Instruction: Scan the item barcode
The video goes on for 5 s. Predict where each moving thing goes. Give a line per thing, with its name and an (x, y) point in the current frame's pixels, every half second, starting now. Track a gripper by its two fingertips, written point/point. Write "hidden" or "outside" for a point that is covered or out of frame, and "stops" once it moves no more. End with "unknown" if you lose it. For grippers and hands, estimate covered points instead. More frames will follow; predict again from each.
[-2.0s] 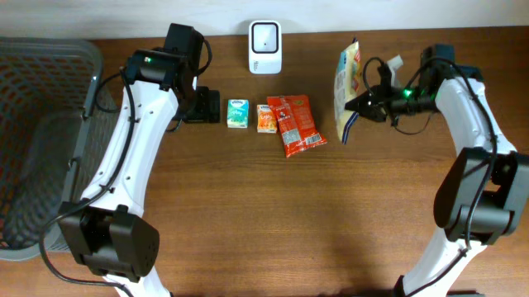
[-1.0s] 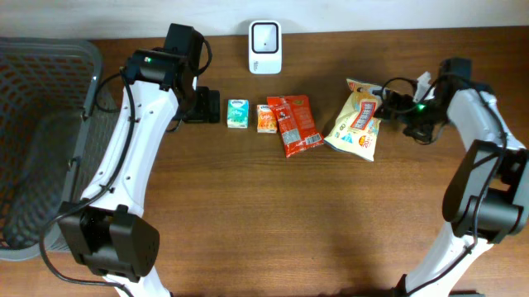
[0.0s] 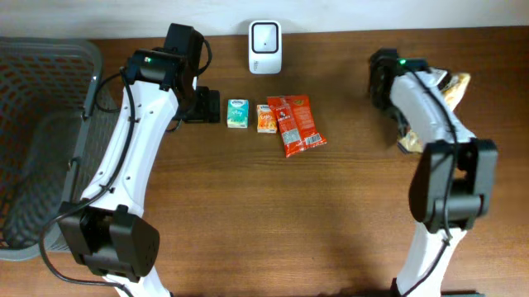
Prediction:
yellow snack bag: (433, 113) (397, 127) (398, 127) (358, 113) (355, 99) (400, 115) (390, 118) (348, 133) (350, 134) stops
robot's right gripper: (436, 122)/(436, 122) (348, 131)/(373, 127) (354, 146)/(388, 142) (328, 115)/(328, 115) (363, 113)/(363, 113) (417, 112)/(431, 120) (374, 126)/(388, 130) (334, 99)/(353, 101) (337, 109)/(361, 109) (338, 150)/(364, 151) (339, 143)/(377, 144)

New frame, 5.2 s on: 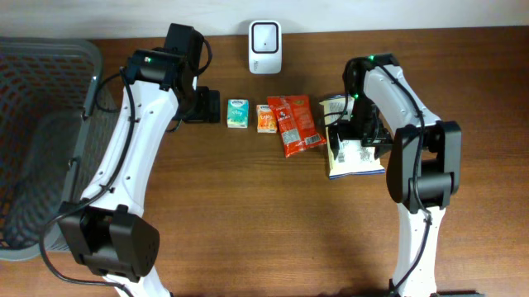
yellow snack bag: (352, 135) (352, 135) (352, 135) (352, 135) (363, 132) (415, 116) (430, 108) (391, 115) (402, 118) (419, 124) (431, 128)
robot's right gripper: (336, 158)/(373, 158) (334, 162)/(369, 163) (327, 96)/(362, 98) (346, 92)/(382, 97) (349, 118)/(372, 123) (390, 91)/(390, 91) (431, 78)/(431, 78) (354, 111)/(390, 111) (379, 119)/(404, 137) (407, 110)/(407, 110) (368, 105)/(393, 107)

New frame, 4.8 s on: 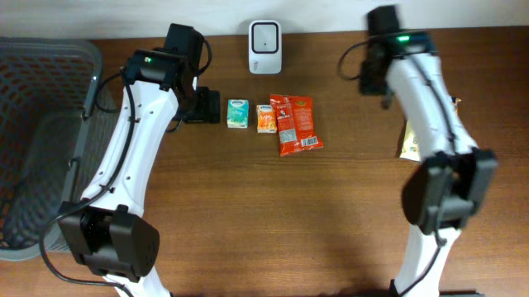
yellow snack bag: (430, 128) (432, 127) (435, 127) (308, 37) (268, 25) (397, 82) (526, 140) (516, 160) stops
robot's right gripper: (384, 89)/(384, 89) (422, 114)/(455, 127) (428, 128)/(432, 129) (309, 37)/(309, 37) (277, 21)/(278, 21) (383, 18)/(383, 18) outside (471, 96)/(496, 116) (315, 99)/(340, 98) (302, 116)/(307, 116) (293, 121)/(305, 121)

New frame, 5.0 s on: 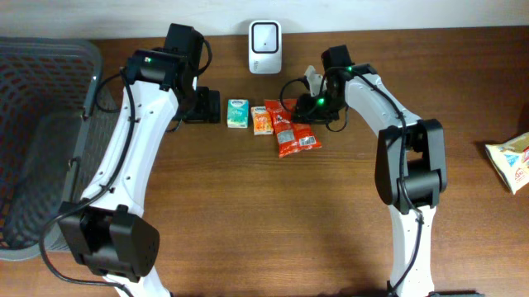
red snack bag: (293, 127) (355, 99) hidden (349, 117) (347, 120) (338, 124) (335, 126) (321, 107) (291, 64) (261, 22) (287, 14)
robot's right gripper: (293, 121)/(305, 121) (358, 90)/(359, 90) (353, 116)/(353, 116) (348, 104)/(357, 103) (357, 123)/(357, 123) (342, 125)/(342, 125) (329, 121)/(358, 124) (337, 130)/(338, 130) (287, 44)/(288, 44) (270, 33)/(271, 33) (298, 27)/(299, 27)

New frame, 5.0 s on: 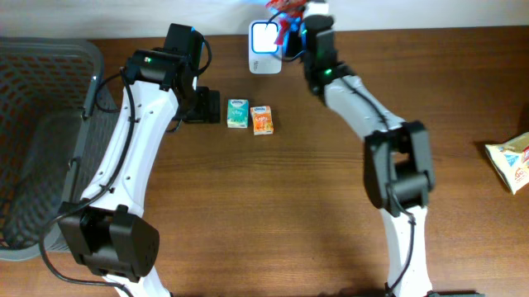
yellow snack bag: (516, 160) (516, 160) (514, 162) (513, 163) (513, 163) (498, 127) stops
red snack bag: (287, 14) (488, 89) (490, 115) (493, 121) (493, 121) (484, 88) stops
orange tissue pack: (262, 120) (262, 120) (262, 120) (262, 120) (262, 120) (262, 120) (262, 120) (262, 120) (262, 120) hidden (291, 123)
robot's right gripper: (298, 27)/(299, 27) (491, 103)/(492, 104) (493, 127)/(523, 154) (519, 151)/outside outside (485, 153)/(485, 153) (462, 114)/(471, 122) (283, 111)/(306, 111) (259, 124)/(277, 122) (275, 129)/(291, 127) (277, 118)/(297, 114)

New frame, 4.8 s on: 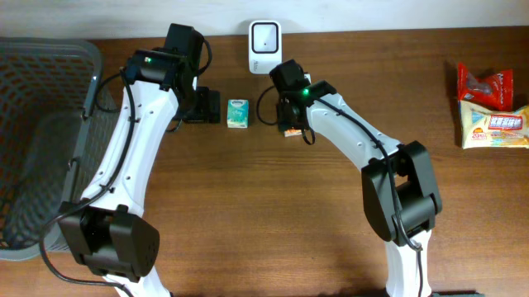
orange tissue pack: (293, 123) (289, 124) (292, 126) (285, 123) (288, 129) (292, 134) (287, 130) (271, 102) (283, 64) hidden hidden
robot's right gripper: (289, 121)/(311, 119) (277, 126)/(293, 122) (289, 127)/(291, 127) (286, 117)/(286, 117) (319, 135)/(329, 143) (294, 134)/(307, 138) (293, 135)/(303, 138) (268, 105)/(268, 105) (303, 35)/(303, 35) (278, 34)/(278, 33) (299, 23)/(299, 23)

